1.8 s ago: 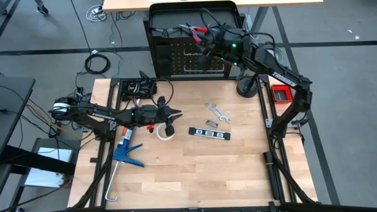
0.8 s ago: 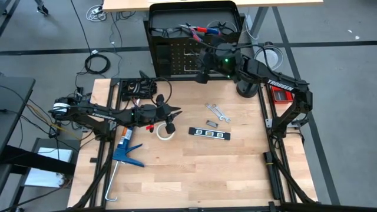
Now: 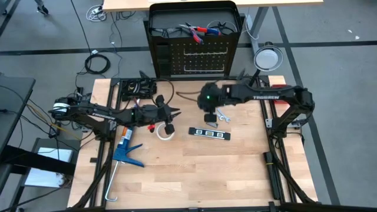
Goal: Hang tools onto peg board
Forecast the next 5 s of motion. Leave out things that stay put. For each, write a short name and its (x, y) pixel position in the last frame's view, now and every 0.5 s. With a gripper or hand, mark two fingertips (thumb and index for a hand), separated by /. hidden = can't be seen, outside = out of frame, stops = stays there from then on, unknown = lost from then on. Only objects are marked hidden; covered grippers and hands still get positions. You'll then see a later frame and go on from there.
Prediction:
black spirit level: (209, 134) (209, 134) (209, 134) (209, 134) (210, 133) (209, 129) (205, 104) (204, 74) (206, 56) (208, 54) (209, 51)
human hand: outside outside outside outside outside outside outside outside (241, 210)/(244, 203) (243, 205)/(245, 197) (244, 201)/(246, 191)
robot's left gripper: (180, 110)/(181, 113) (178, 117)/(179, 120) (179, 117)/(179, 120) (179, 117)/(179, 120) (178, 117)/(179, 120) (178, 117)/(179, 120) (180, 114)/(181, 118) (178, 116)/(179, 120) stops
robot's right gripper: (201, 108)/(201, 103) (205, 130)/(206, 124) (205, 137)/(206, 127) (207, 138)/(208, 128) (212, 138)/(212, 129) (212, 136)/(212, 130) (206, 108)/(206, 101) (207, 72)/(208, 65) (209, 56)/(210, 50) (210, 54)/(210, 47) (211, 53)/(212, 45)

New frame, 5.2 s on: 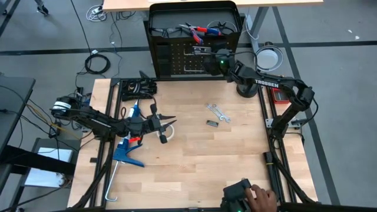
human hand: (245, 199)/(247, 188) (245, 200)/(247, 188) (246, 201)/(248, 191) outside outside outside outside (223, 207)/(223, 195) (231, 201)/(229, 187) (233, 202)/(231, 187) (230, 205)/(228, 191)
robot's right gripper: (211, 54)/(211, 46) (210, 56)/(211, 48) (211, 54)/(212, 46) (205, 59)/(208, 51) (201, 64)/(202, 58) (190, 73)/(191, 67) (185, 70)/(186, 64) (194, 65)/(194, 59) (198, 63)/(199, 57) stops

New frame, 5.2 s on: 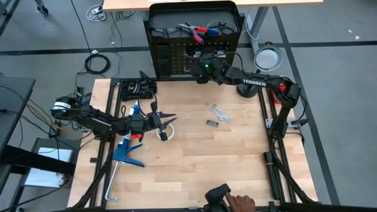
human hand: (228, 206)/(227, 193) outside outside outside outside outside outside (247, 200)/(250, 185) (246, 200)/(247, 183) (245, 199)/(244, 180) (244, 197)/(242, 177)
robot's right gripper: (197, 63)/(198, 57) (192, 88)/(193, 83) (211, 123)/(211, 119) (211, 127)/(212, 121) (211, 128)/(211, 123) (209, 122)/(209, 118) (199, 74)/(200, 70) (208, 52)/(209, 49) (208, 52)/(211, 46) (208, 53)/(211, 46) (205, 51)/(209, 45)

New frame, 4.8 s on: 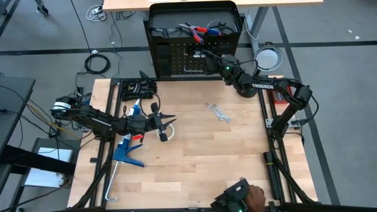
human hand: (244, 198)/(242, 178) (237, 195)/(241, 178) (224, 191)/(241, 179) outside outside outside outside outside outside outside outside
robot's right gripper: (206, 52)/(209, 45) (205, 50)/(209, 44) (204, 50)/(209, 43) (198, 61)/(202, 55) (202, 93)/(205, 86) (210, 108)/(213, 102) (214, 111)/(217, 106) (214, 109)/(217, 104) (215, 108)/(217, 106) (214, 110)/(214, 110) (216, 106)/(217, 105)

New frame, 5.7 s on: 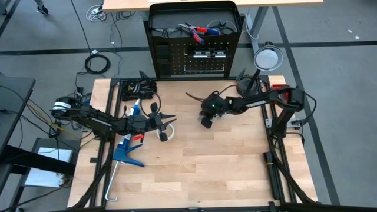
larger silver wrench: (214, 113) (212, 113) (210, 115) (211, 115) (210, 115) (210, 116) (210, 116) (210, 117) (210, 103) (211, 87) (214, 69)
robot's left gripper: (175, 116)/(176, 119) (176, 119)/(177, 121) (187, 121)/(187, 121) (199, 118)/(199, 118) (200, 114)/(200, 114) (199, 117)/(199, 117) (200, 117)/(200, 117) (200, 118)/(200, 118) (200, 116)/(200, 116) (190, 110)/(190, 110) (187, 115)/(187, 115)
robot's right gripper: (200, 114)/(200, 113) (199, 112)/(200, 111) (212, 115)/(213, 112) (218, 115)/(220, 112) (218, 116)/(219, 113) (216, 115)/(217, 111) (217, 119)/(219, 111) (217, 121)/(218, 115) (216, 118)/(217, 114) (214, 89)/(218, 86) (216, 77)/(220, 74)

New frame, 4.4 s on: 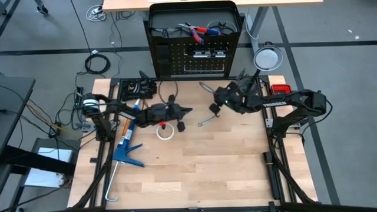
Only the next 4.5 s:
larger silver wrench: (210, 90) (213, 73) (214, 68) stops
robot's left gripper: (192, 109)/(192, 109) (187, 115)/(187, 115) stops
robot's right gripper: (214, 95)/(217, 91) (217, 78)/(221, 76) (216, 76)/(220, 73) (217, 72)/(221, 70) (215, 73)/(219, 70) (216, 72)/(220, 69) (217, 73)/(221, 70) (218, 71)/(222, 68) (217, 72)/(220, 69) (220, 72)/(224, 69)

